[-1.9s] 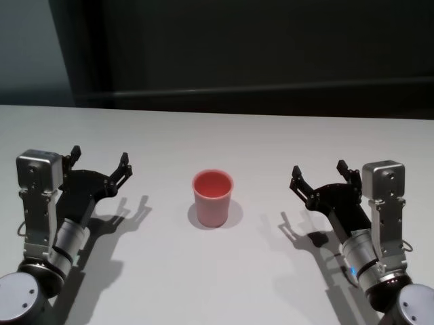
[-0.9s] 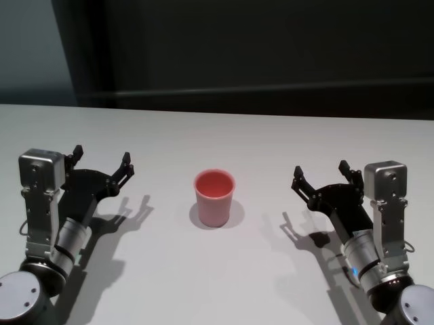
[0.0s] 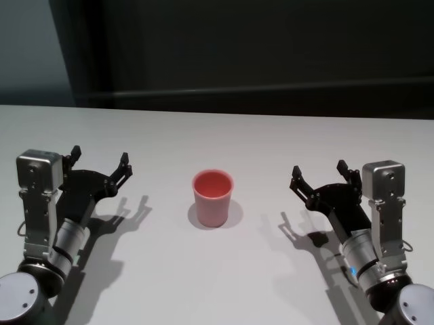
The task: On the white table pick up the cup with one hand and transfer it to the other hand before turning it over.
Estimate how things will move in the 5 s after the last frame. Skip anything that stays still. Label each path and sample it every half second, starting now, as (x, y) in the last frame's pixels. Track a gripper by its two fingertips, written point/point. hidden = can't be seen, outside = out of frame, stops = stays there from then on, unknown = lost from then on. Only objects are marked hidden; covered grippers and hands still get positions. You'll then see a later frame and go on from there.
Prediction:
robot's left gripper: (79, 149)/(123, 155) (79, 149)/(123, 155) (79, 149)/(123, 155) (80, 149)/(124, 155) (79, 138)/(123, 149) (77, 113)/(117, 137) (87, 97)/(120, 133) (112, 89)/(132, 135) (142, 92)/(146, 143) (165, 118)/(153, 166) (182, 150)/(159, 191)

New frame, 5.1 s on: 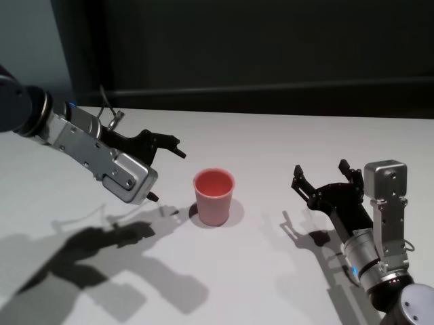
robot's left gripper: (185, 155)/(160, 195) (201, 173)/(169, 206) (218, 175)/(183, 205) (225, 177)/(190, 205) (224, 181)/(189, 208) (222, 185)/(187, 212) (219, 189)/(185, 216) (217, 190)/(184, 215) (213, 194)/(188, 213) (210, 199)/(196, 209) (209, 202)/(204, 205)

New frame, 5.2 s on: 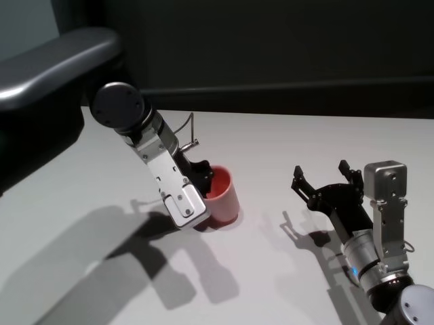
pink plastic cup: (216, 193) (216, 197) (214, 178) (214, 133) (218, 90) (232, 71) (252, 81) (270, 88) (275, 88) stops
robot's left gripper: (208, 203)/(205, 205) (209, 205)/(207, 206) (208, 188)/(206, 190) (211, 149)/(209, 152) (218, 107)/(218, 110) (234, 87)/(234, 90) (256, 96)/(257, 99) (272, 104)/(272, 107) stops

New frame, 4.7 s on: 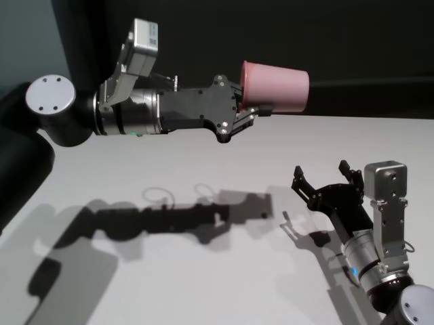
robot's right gripper: (298, 167)/(340, 162) (298, 167)/(340, 162) (298, 167)/(340, 162) (298, 167)/(340, 162) (317, 163)/(358, 165) (364, 155)/(398, 170) (385, 143)/(402, 170) (384, 129)/(383, 161) (385, 110)/(371, 144) (376, 96)/(357, 130) (354, 83)/(335, 118)

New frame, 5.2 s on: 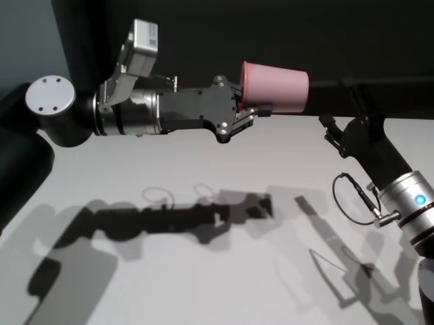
robot's right gripper: (341, 79)/(323, 114) (322, 78)/(305, 113) (315, 74)/(298, 109) (311, 70)/(293, 106) (303, 68)/(286, 104) (299, 67)/(283, 102) (297, 67)/(282, 103) (294, 68)/(279, 104) (292, 69)/(277, 103) (291, 71)/(278, 100) (290, 72)/(279, 99)

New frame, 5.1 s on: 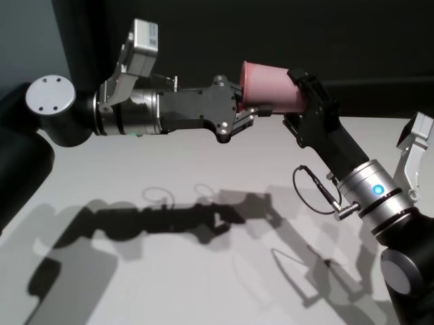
robot's left gripper: (273, 105)/(273, 108) (273, 105)/(273, 108) (274, 103)/(275, 110) (276, 96)/(278, 117) (275, 88)/(280, 126) (274, 84)/(279, 130) (274, 83)/(279, 131) (272, 84)/(278, 132) (241, 88)/(250, 134) (175, 83)/(193, 123) (119, 81)/(150, 112)

